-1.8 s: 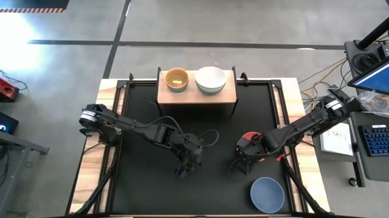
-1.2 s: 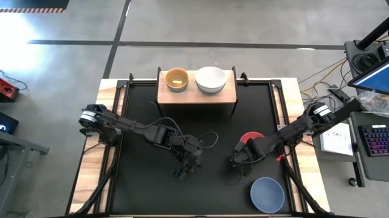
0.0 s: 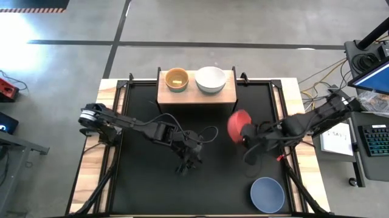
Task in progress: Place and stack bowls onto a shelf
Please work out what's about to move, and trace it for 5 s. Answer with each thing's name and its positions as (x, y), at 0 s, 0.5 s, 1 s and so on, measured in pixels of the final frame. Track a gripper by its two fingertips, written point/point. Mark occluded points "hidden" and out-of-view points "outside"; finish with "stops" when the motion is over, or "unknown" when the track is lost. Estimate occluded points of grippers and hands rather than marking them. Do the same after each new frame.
red bowl: (241, 126) (235, 95) (225, 78) (218, 81) (219, 73) (217, 69) (212, 72) stops
left gripper: (177, 171)/(184, 174) (174, 170)/(181, 173) (171, 168)/(178, 170) (169, 166)/(175, 169) (166, 166)/(172, 168) stops
right gripper: (238, 141)/(241, 137) (230, 112)/(233, 108) (220, 96)/(223, 92) (212, 97)/(216, 93) (212, 89)/(216, 85) (210, 84)/(213, 81) (207, 86)/(211, 82) (206, 88)/(211, 83) (206, 88)/(211, 82) (209, 92)/(214, 85) (215, 102)/(219, 95)

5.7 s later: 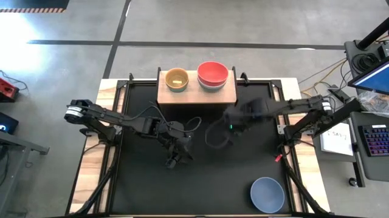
blue bowl: (267, 195) (267, 195) (267, 195) (267, 195) (267, 195) (253, 187) (235, 176) (225, 177) (218, 182) (211, 186) (211, 185)
left gripper: (167, 166)/(173, 168) (163, 171)/(170, 174) (160, 173)/(166, 176) (159, 173)/(165, 176) (158, 173)/(164, 176) (158, 173)/(165, 176) (159, 172)/(166, 176) (169, 174)/(175, 177) (180, 177)/(186, 178) (192, 179)/(197, 179) (192, 179)/(197, 179)
right gripper: (224, 116)/(227, 108) (232, 158)/(235, 150) (243, 187)/(249, 185) (246, 192)/(252, 190) (250, 198)/(255, 195) (242, 194)/(247, 190) (231, 187)/(235, 183) (227, 186)/(229, 181) (223, 186)/(225, 181) (220, 187)/(220, 180) (220, 185)/(219, 179)

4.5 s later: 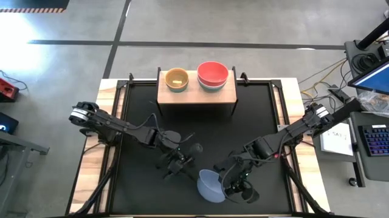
blue bowl: (211, 186) (211, 185) (211, 186) (207, 184) (203, 175) (202, 172) (204, 160) (208, 141) (211, 125) (212, 100) (212, 75)
left gripper: (192, 179)/(197, 179) (192, 179)/(197, 179) (191, 179)/(197, 179) (193, 183)/(197, 178) (190, 183)/(193, 180) (188, 180)/(191, 178) (191, 170)/(193, 167) (196, 152)/(198, 149) (200, 137)/(202, 134) (204, 117)/(206, 113) (209, 94)/(210, 91)
right gripper: (220, 187)/(220, 180) (220, 185)/(219, 179) (220, 185)/(219, 179) (219, 184)/(217, 178) (217, 177)/(213, 168) (216, 174)/(211, 157) (219, 160)/(216, 144) (229, 135)/(227, 123) (234, 121)/(232, 109) (236, 116)/(234, 103) (239, 114)/(237, 101)

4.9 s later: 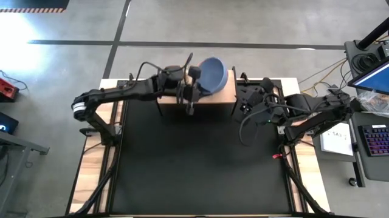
red bowl: (213, 74) (213, 74) (213, 74) (209, 73) (207, 70) stops
blue bowl: (211, 76) (212, 72) (208, 65) (208, 68) (208, 67) (205, 62) (205, 62) (202, 65) (204, 65) (204, 68) (204, 68)
white bowl: (212, 77) (212, 77) (212, 78) (209, 76) (206, 73) stops
large grey-green bowl: (212, 80) (212, 80) (212, 81) (209, 79) (206, 76) stops
left gripper: (208, 95)/(210, 92) (211, 90)/(213, 87) (207, 83)/(208, 79) (207, 79)/(208, 76) (206, 76)/(208, 73) (205, 79)/(207, 77) (205, 79)/(207, 77) (201, 82)/(202, 79) (201, 81)/(203, 78) (199, 81)/(202, 77) (194, 78)/(198, 73)

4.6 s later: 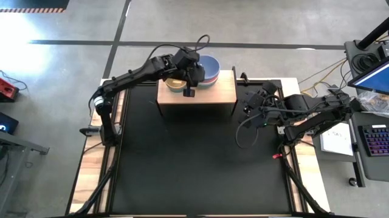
red bowl: (204, 71) (204, 71) (204, 71) (206, 72) (209, 73) (213, 74) stops
blue bowl: (204, 68) (204, 68) (204, 68) (206, 69) (209, 70) (213, 72) stops
white bowl: (204, 74) (204, 74) (204, 74) (205, 74) (209, 76) (212, 77) stops
large grey-green bowl: (204, 77) (204, 77) (204, 77) (205, 77) (209, 79) (212, 80) stops
left gripper: (198, 81)/(201, 76) (193, 77)/(197, 72) (189, 74)/(193, 68) (185, 74)/(190, 68) (183, 80)/(188, 74) (181, 86)/(186, 79) (168, 106)/(170, 100) (164, 124)/(164, 119) (165, 132)/(165, 127) (167, 134)/(167, 129) (166, 135)/(166, 130)
right gripper: (242, 114)/(240, 101) (243, 114)/(241, 101) (244, 114)/(242, 101) (245, 114)/(243, 101) (245, 114)/(243, 101) (245, 114)/(244, 102) (244, 121)/(243, 110) (243, 124)/(242, 116) (242, 123)/(243, 116) (240, 125)/(241, 119) (238, 127)/(240, 121)

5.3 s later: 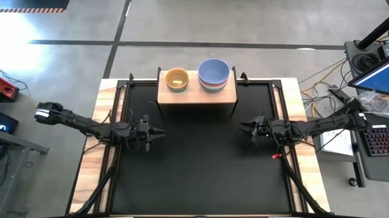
left gripper: (165, 135)/(165, 131) (166, 134)/(166, 130) (166, 134)/(166, 130) (160, 128)/(160, 124) (150, 121)/(150, 117) (143, 114)/(142, 111) (141, 108)/(140, 105) (140, 104)/(139, 101) stops
right gripper: (238, 128)/(240, 123) (241, 122)/(243, 117) (241, 122)/(243, 117) (243, 120)/(245, 114) (247, 115)/(249, 110) (251, 111)/(253, 107) (254, 105)/(256, 101) (256, 100)/(259, 97) stops

